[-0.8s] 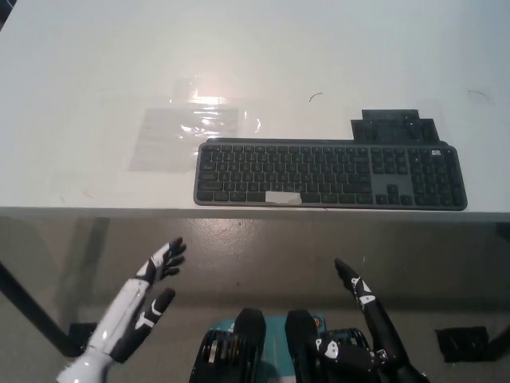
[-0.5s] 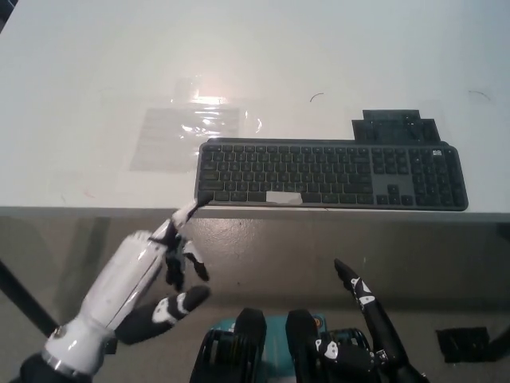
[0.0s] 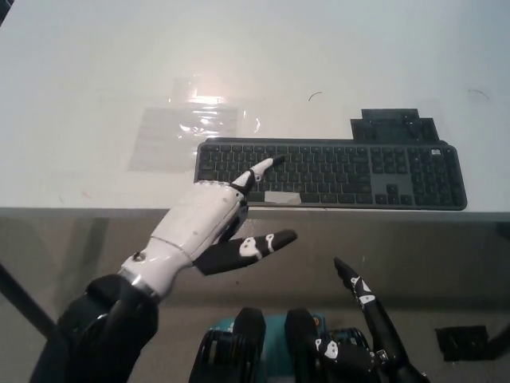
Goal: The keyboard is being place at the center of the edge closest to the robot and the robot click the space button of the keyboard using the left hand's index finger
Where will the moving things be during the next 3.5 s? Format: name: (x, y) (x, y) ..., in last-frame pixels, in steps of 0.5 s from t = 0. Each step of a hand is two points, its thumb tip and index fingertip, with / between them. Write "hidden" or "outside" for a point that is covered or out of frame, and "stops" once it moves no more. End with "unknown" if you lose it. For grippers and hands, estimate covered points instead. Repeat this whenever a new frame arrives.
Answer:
left robot hand: (295, 235)/(283, 159) (300, 229)/(280, 184) (308, 223)/(285, 183) (316, 231)/(293, 192) (335, 289)/(317, 230) (308, 286)/(306, 184) (209, 307)/(218, 232) (190, 308)/(197, 277)
right robot hand: (308, 342)/(336, 259) (308, 340)/(336, 258) (309, 334)/(336, 251) (309, 330)/(336, 246) (311, 333)/(337, 249) stops

